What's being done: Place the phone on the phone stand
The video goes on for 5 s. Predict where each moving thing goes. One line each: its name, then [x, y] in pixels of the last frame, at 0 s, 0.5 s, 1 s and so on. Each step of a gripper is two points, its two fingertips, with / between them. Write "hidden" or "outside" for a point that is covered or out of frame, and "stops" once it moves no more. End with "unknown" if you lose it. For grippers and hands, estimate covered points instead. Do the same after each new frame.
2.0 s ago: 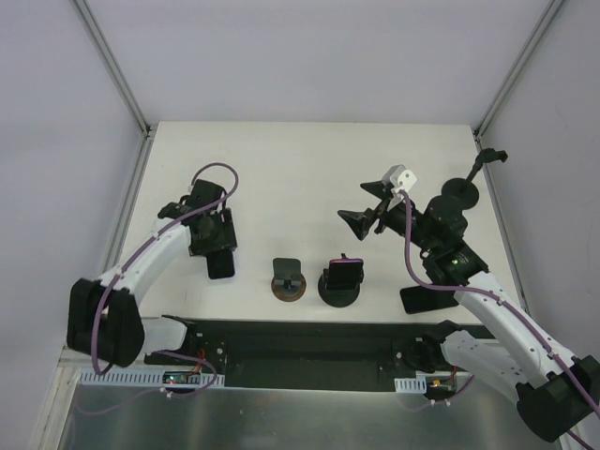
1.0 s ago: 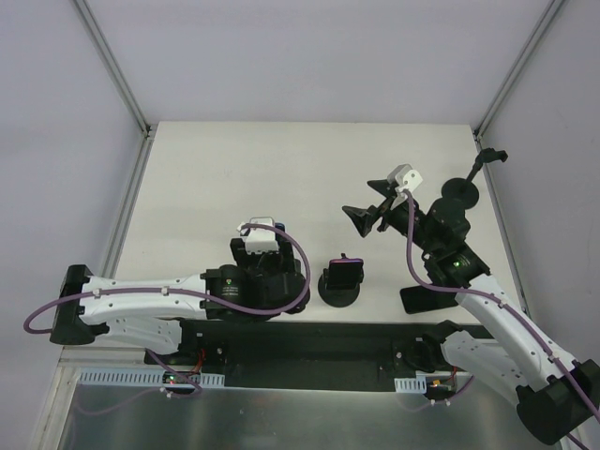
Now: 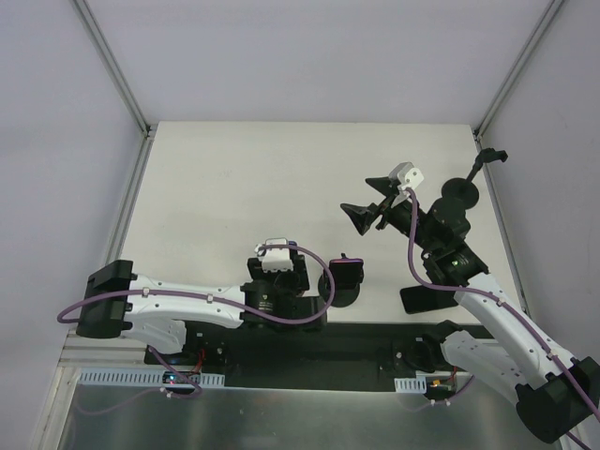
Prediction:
tall black phone stand: [472, 179] [472, 179] [472, 179] [472, 179] [472, 179] [472, 179] [472, 179] [472, 179] [438, 174] [380, 183] [362, 190]
robot's left gripper: [270, 259]/[297, 258] [273, 262]/[300, 262] [274, 263]/[301, 263] [267, 264]/[304, 262] [247, 263]/[283, 266] [249, 200]/[286, 208] [235, 179]/[271, 186] [233, 199]/[266, 208] [234, 198]/[267, 207] [229, 198]/[262, 207] [227, 195]/[261, 204]
robot's right gripper: [342, 203]/[366, 180] [342, 203]/[366, 180] [342, 204]/[365, 181] [342, 204]/[366, 180] [358, 188]/[389, 176] [430, 166]/[460, 178] [480, 158]/[489, 184] [481, 147]/[482, 168] [455, 145]/[455, 153] [360, 150]/[363, 159] [351, 152]/[361, 176]

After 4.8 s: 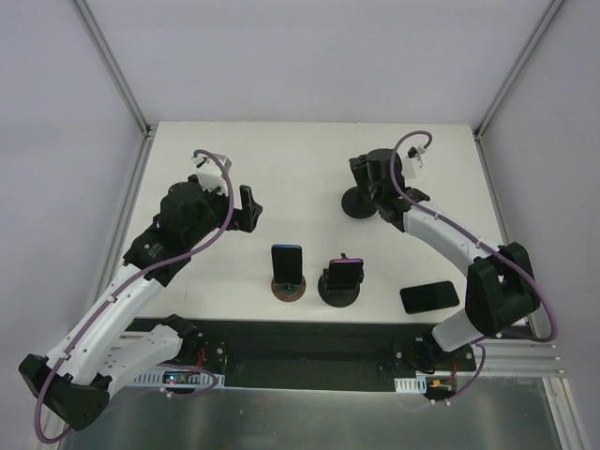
black phone: [429, 297] [429, 297] [429, 297] [429, 297] [429, 297] [429, 298] [423, 274] [410, 216] [399, 194] [393, 191] [387, 201]
robot's left gripper: [228, 197]/[261, 206] [226, 196]/[259, 205] [230, 196]/[262, 207] [231, 196]/[263, 208] [235, 198]/[266, 209] [235, 198]/[266, 209] [234, 198]/[266, 209] [290, 192]/[312, 205] [347, 199]/[366, 212] [371, 200]/[382, 206] [378, 203]/[381, 205]
robot's right gripper: [353, 160]/[357, 169] [363, 156]/[381, 181] [417, 254]/[442, 280] [420, 281]/[439, 311] [424, 284]/[435, 312] [425, 288]/[434, 309] [417, 269]/[429, 289] [407, 207]/[425, 217] [386, 191]/[400, 200] [386, 187]/[398, 198] [388, 188]/[397, 197]

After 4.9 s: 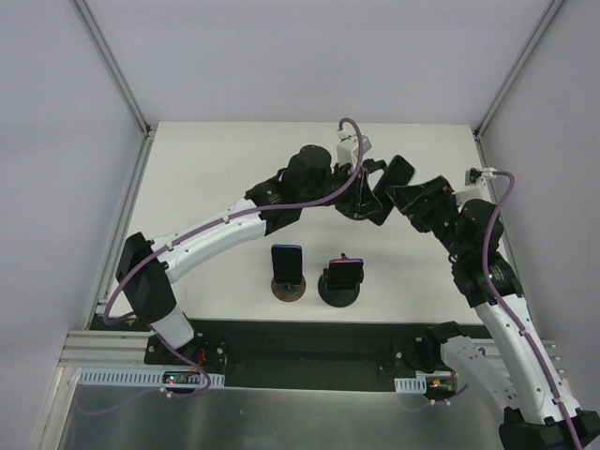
black phone: [390, 190] [369, 269] [373, 273] [373, 273] [373, 273] [375, 271] [377, 266] [376, 261] stops
robot's left gripper: [379, 203]/[382, 205] [376, 203]/[381, 205] [341, 195]/[361, 206] [300, 196]/[320, 207] [279, 203]/[298, 219] [269, 211]/[290, 228] [267, 209]/[288, 225] [269, 210]/[291, 225] [281, 208]/[302, 215] [300, 213]/[317, 209] [298, 207]/[314, 205]
robot's right gripper: [387, 188]/[398, 199] [395, 193]/[395, 193] [382, 236]/[408, 244] [375, 276]/[404, 269] [365, 273]/[391, 259] [366, 282]/[390, 266] [371, 274]/[392, 265] [370, 273]/[390, 264] [364, 263]/[385, 255] [364, 254]/[380, 249] [358, 257]/[385, 247]

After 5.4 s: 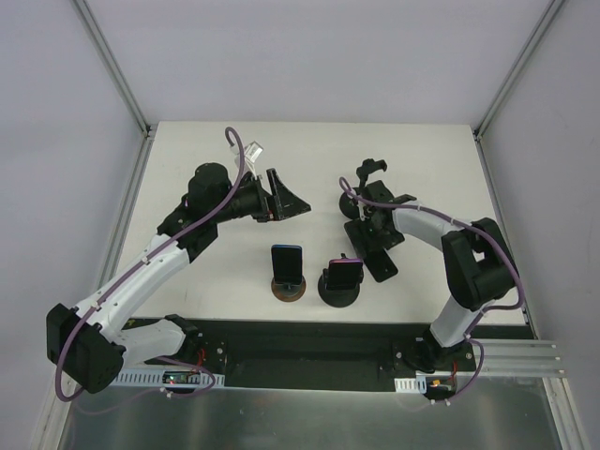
black phone: [375, 257] [374, 256] [369, 252] [359, 248] [352, 243] [348, 237] [335, 212] [313, 174] [291, 191] [285, 197] [286, 198]
robot's left gripper: [294, 206]/[310, 205] [290, 209]/[306, 205] [304, 212]/[319, 205] [315, 222]/[327, 215] [339, 228]/[350, 223] [346, 229]/[347, 228] [338, 200]/[339, 200] [313, 169]/[315, 171] [294, 191]/[295, 193] [291, 195]/[292, 197] [291, 197]/[292, 199]
robot's right gripper: [360, 258]/[386, 247] [362, 255]/[380, 247] [357, 251]/[375, 242] [346, 246]/[363, 237] [342, 245]/[358, 235] [341, 239]/[354, 231] [373, 233]/[406, 226] [357, 190]/[385, 202] [319, 169]/[325, 189] [299, 180]/[300, 186] [294, 179]/[296, 187]

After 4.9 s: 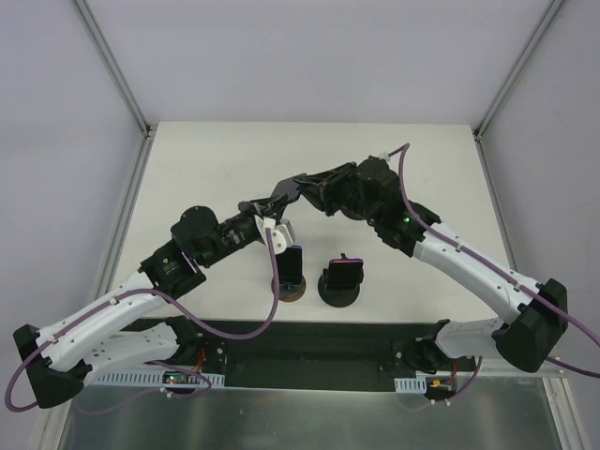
black phone: [285, 197] [294, 202] [314, 195] [344, 218] [348, 220] [347, 223] [343, 212] [342, 206] [344, 199] [337, 189] [334, 169]
robot's left gripper: [290, 196]/[291, 199] [300, 206]/[301, 211] [272, 186]/[293, 235] [318, 182]/[324, 196] [338, 200]/[336, 206] [341, 202]/[341, 203] [336, 188]/[336, 189] [337, 181]/[336, 186] [349, 184]/[349, 185] [341, 171]/[342, 172] [337, 151]/[338, 152]
robot's right gripper: [295, 180]/[296, 185] [296, 190]/[297, 192] [307, 182]/[308, 183] [334, 208]/[334, 207] [337, 211]/[337, 210] [337, 214]/[337, 206] [337, 227]/[337, 224] [337, 225]/[337, 224] [337, 219]/[337, 218] [358, 204]/[374, 191] [383, 185]/[404, 182]

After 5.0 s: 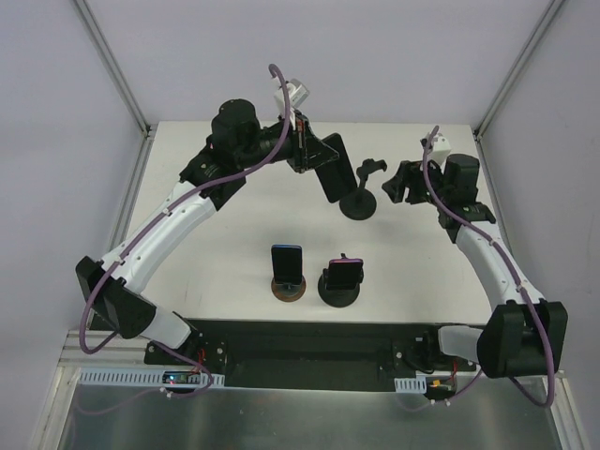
black phone: [334, 168] [345, 178] [349, 177] [349, 171] [349, 169] [359, 171] [374, 172] [376, 173] [374, 174] [368, 177] [367, 175]
robot's left gripper: [338, 152]/[339, 153] [352, 166]/[353, 167] [359, 164]/[359, 166] [356, 158]/[357, 160] [355, 156]/[356, 158] [367, 163]/[367, 165] [382, 161]/[381, 163] [383, 163]/[383, 164] [380, 161]/[379, 162] [371, 164]/[371, 165] [373, 160]/[374, 162]
robot's right gripper: [384, 185]/[404, 181] [387, 175]/[399, 169] [383, 170]/[395, 165] [382, 168]/[394, 163] [381, 168]/[388, 164] [383, 167]/[384, 166] [377, 169]/[378, 169] [375, 171]/[376, 170] [374, 172]/[375, 171] [372, 171]/[372, 171] [381, 173]/[381, 173]

